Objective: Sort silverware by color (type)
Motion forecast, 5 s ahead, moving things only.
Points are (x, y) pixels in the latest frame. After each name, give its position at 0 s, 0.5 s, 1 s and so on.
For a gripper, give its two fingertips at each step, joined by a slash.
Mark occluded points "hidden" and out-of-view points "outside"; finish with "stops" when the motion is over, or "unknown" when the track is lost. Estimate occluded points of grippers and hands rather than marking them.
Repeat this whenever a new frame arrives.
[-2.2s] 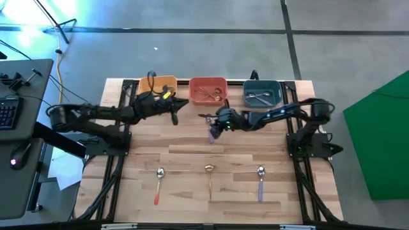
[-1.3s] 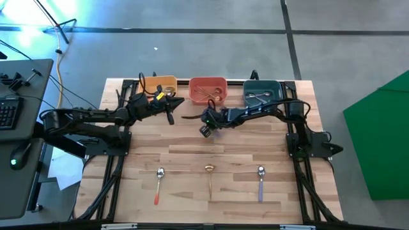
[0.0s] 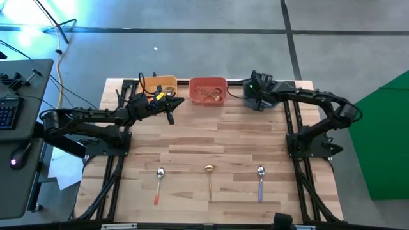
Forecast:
purple-handled spoon: (261, 183) (261, 183) (261, 183) (261, 183) (261, 183) (261, 183) (261, 183) (260, 182) (258, 174) (255, 170) (254, 169)
robot's right gripper: (257, 91)/(257, 91) (256, 93)/(256, 93) (255, 91)/(257, 88) (242, 105)/(242, 105) (254, 149)/(254, 149) (264, 167)/(268, 165) (260, 179)/(265, 177) (257, 175)/(262, 173) (253, 168)/(253, 168) (249, 147)/(249, 147) (252, 162)/(256, 158)

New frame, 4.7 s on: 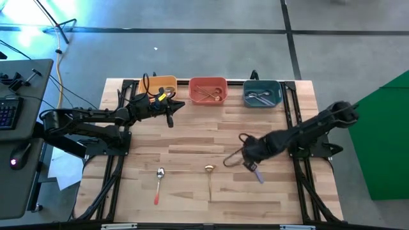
purple-handled spoon: (254, 169) (254, 169) hidden hidden (261, 96) (262, 97) (262, 98) hidden hidden hidden hidden
robot's left gripper: (185, 103)/(185, 103) (185, 103)/(185, 103) (185, 103)/(185, 103) (185, 103)/(185, 103) (185, 103)/(185, 103) (185, 103)/(185, 104) (186, 108)/(186, 109) (189, 124)/(189, 125) (203, 148)/(203, 149) (210, 169)/(208, 171) (214, 170)/(209, 174)
robot's right gripper: (253, 157)/(253, 156) (249, 164)/(254, 159) (248, 162)/(248, 162) (249, 130)/(249, 130) (255, 89)/(255, 89) (259, 92)/(259, 92) (262, 90)/(263, 87) (244, 95)/(244, 95) (240, 98)/(240, 98) (240, 99)/(240, 99) (241, 103)/(241, 103)

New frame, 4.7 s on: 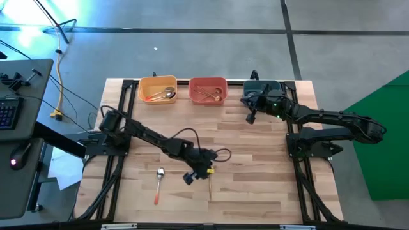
gold spoon: (210, 181) (210, 174) (210, 166) (210, 135) (210, 98) (209, 91) stops
robot's left gripper: (213, 173)/(208, 177) (212, 169)/(208, 172) (203, 160)/(203, 160) (201, 131)/(201, 131) (206, 93)/(206, 93) (203, 92)/(203, 92) (201, 92)/(202, 93) (199, 96)/(199, 98) (188, 126)/(188, 126) (167, 161)/(168, 161) (154, 180)/(160, 183)
robot's right gripper: (241, 99)/(241, 99) (241, 104)/(241, 104) (241, 103)/(241, 103) (241, 98)/(241, 98) (241, 98)/(241, 98) (241, 99)/(241, 99) (241, 99)/(241, 99) (241, 98)/(241, 98) (237, 107)/(237, 106) (237, 106)/(237, 106) (234, 120)/(234, 120)

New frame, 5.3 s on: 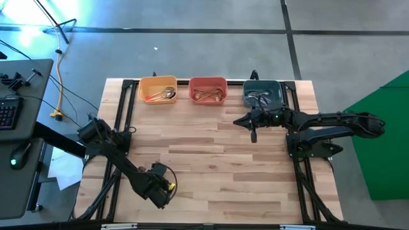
robot's left gripper: (156, 178)/(163, 182) (160, 173)/(161, 173) (168, 145)/(168, 145) (166, 99)/(166, 99) (161, 88)/(161, 88) (162, 92)/(163, 93) (173, 97)/(174, 98) (183, 116)/(183, 116) (177, 128)/(177, 128) (170, 128)/(170, 128) (165, 122)/(165, 122)
robot's right gripper: (233, 122)/(233, 122) (233, 123)/(233, 122) (233, 122)/(233, 122) (234, 123)/(234, 123) (233, 118)/(233, 118) (234, 110)/(234, 110) (235, 108)/(235, 108) (240, 112)/(240, 112) (249, 119)/(249, 119) (256, 121)/(256, 121) (259, 116)/(259, 116)

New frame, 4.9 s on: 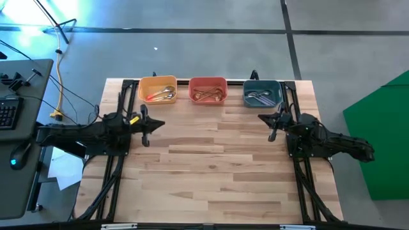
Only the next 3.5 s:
robot's left gripper: (165, 123)/(165, 123) (164, 120)/(164, 120) (159, 114)/(160, 115) stops
robot's right gripper: (259, 115)/(259, 115) (259, 114)/(259, 114) (261, 111)/(261, 111) (263, 107)/(263, 107) stops

